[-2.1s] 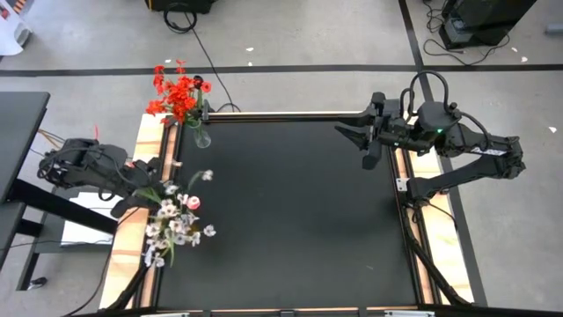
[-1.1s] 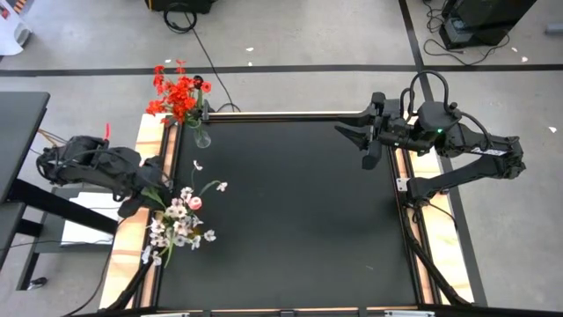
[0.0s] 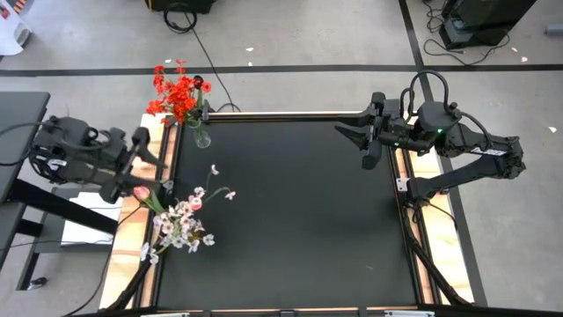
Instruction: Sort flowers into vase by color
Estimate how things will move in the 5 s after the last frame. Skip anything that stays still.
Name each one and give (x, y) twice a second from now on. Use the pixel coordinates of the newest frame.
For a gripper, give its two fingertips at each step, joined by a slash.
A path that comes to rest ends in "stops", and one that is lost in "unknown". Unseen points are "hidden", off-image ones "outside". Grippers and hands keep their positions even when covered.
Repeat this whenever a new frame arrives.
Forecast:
robot's left gripper: (170, 169)/(162, 185) (170, 141)/(168, 154) (193, 111)/(195, 123) (213, 105)/(213, 106) (189, 119)/(189, 119) (186, 133)/(186, 133) (202, 145)/(202, 146) (204, 153)/(204, 153) (207, 165)/(207, 165) (209, 168)/(209, 168) (216, 171)/(216, 171)
robot's right gripper: (336, 126)/(337, 117) (336, 126)/(337, 118) (337, 122)/(338, 114) (342, 131)/(341, 124) (363, 125)/(363, 125) (352, 127)/(352, 126) (355, 142)/(355, 141) (358, 162)/(358, 162) (363, 163)/(363, 163) (374, 160)/(374, 160) (369, 168)/(369, 168)

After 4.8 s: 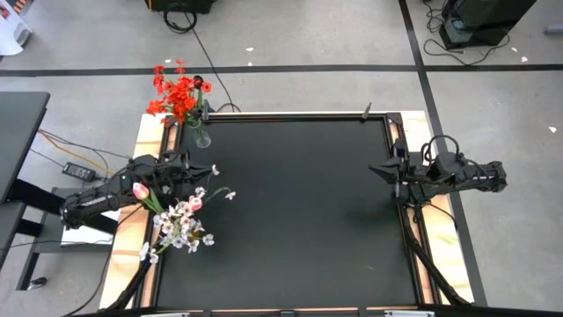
robot's left gripper: (214, 170)/(214, 170) (218, 174)/(218, 174) (220, 176)/(220, 176) (220, 179)/(220, 179) (220, 186)/(220, 186) stops
robot's right gripper: (369, 166)/(369, 166) (363, 171)/(363, 170) (356, 178)/(356, 178) (354, 181)/(354, 180) (353, 184)/(353, 184) stops

